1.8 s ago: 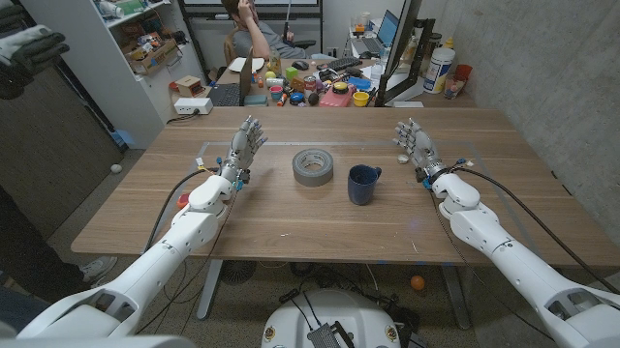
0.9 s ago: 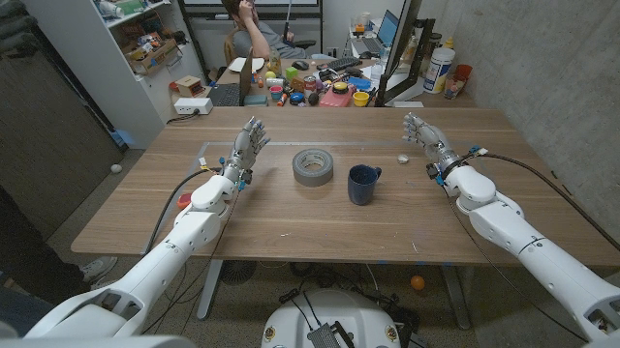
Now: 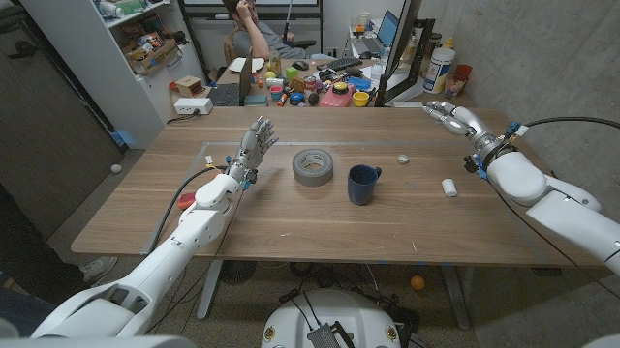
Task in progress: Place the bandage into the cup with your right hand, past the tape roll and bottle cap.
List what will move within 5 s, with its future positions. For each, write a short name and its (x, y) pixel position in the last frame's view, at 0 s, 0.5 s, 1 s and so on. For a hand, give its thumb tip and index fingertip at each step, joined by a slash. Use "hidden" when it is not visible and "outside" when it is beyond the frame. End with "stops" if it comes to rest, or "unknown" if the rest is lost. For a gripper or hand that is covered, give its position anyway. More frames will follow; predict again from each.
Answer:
left robot hand: (262, 117)/(269, 121) (267, 115)/(276, 119) (271, 112)/(281, 117) (273, 111)/(282, 116) stops
right robot hand: (423, 107)/(428, 102) (442, 110)/(451, 102) (462, 117)/(475, 106) (467, 125)/(480, 113) (471, 133)/(485, 120) (469, 141)/(484, 129) (461, 150)/(476, 139) (457, 159)/(472, 148) (453, 168)/(469, 156) (449, 173)/(463, 161) (445, 177)/(459, 167)
gloved human hand: outside outside outside outside outside (9, 49)/(21, 55) (20, 62)/(32, 71) (30, 75)/(41, 83) (37, 83)/(47, 91) (43, 91)/(52, 99) (45, 95)/(53, 103)

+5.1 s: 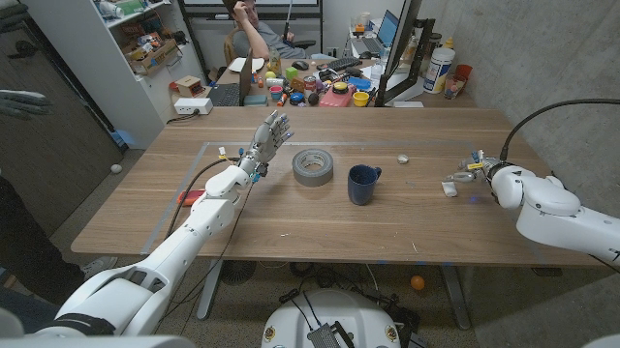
white bandage roll: (449, 188) (449, 188) (449, 188) (449, 188) (453, 189) (456, 187) (458, 177) (460, 165) (452, 156) (442, 150) (427, 146)
right robot hand: (445, 178)/(458, 168) (438, 183)/(452, 171) (434, 187)/(449, 175) (442, 185)/(449, 178) (446, 186)/(452, 180) (449, 183)/(453, 178) (451, 173)/(454, 167) (453, 160)/(455, 154) (444, 151)/(446, 143) (433, 145)/(435, 137) (418, 141)/(421, 133)
gloved human hand: (46, 96)/(53, 103) (47, 99)/(53, 105) (49, 102)/(55, 109) (48, 107)/(50, 116) (39, 115)/(35, 124) (35, 109)/(29, 118) (27, 89)/(22, 100) (13, 72)/(7, 82) outside outside outside

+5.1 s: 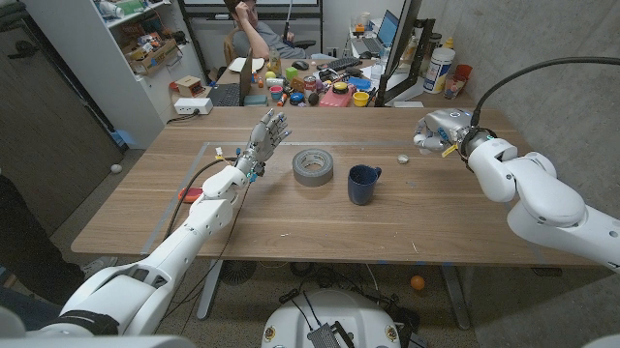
white bandage roll: (423, 145) (405, 144) (387, 144) (370, 147) (357, 152) (359, 159) (360, 164) (360, 168) (360, 173) (359, 177) (359, 182)
left robot hand: (272, 109)/(283, 113) (269, 110)/(280, 114) (265, 110)/(277, 114) (263, 112)/(275, 115) stops
right robot hand: (415, 140)/(418, 132) (395, 139)/(397, 132) (377, 139)/(379, 131) (362, 144)/(363, 136) (350, 150)/(351, 142) (352, 155)/(352, 148) (352, 159)/(353, 152) (351, 164)/(352, 155) (350, 169)/(352, 158) (351, 170)/(353, 158) (354, 165)/(356, 151)

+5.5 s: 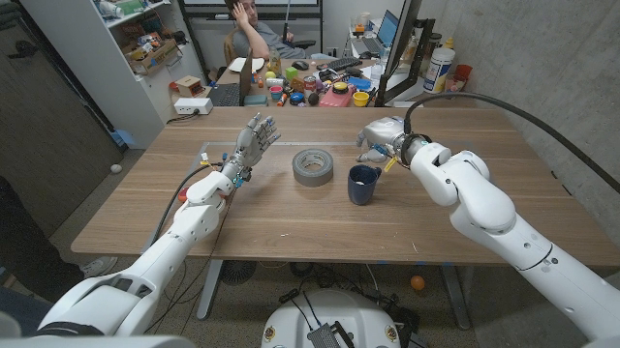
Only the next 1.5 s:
right robot hand: (356, 159)/(358, 145) (360, 145)/(365, 129) (363, 130)/(371, 114) (365, 118)/(376, 102)
bare human hand on the left: (245, 13)/(240, 3) (247, 15)/(243, 7) (250, 18)/(246, 12) (252, 20)/(249, 15)

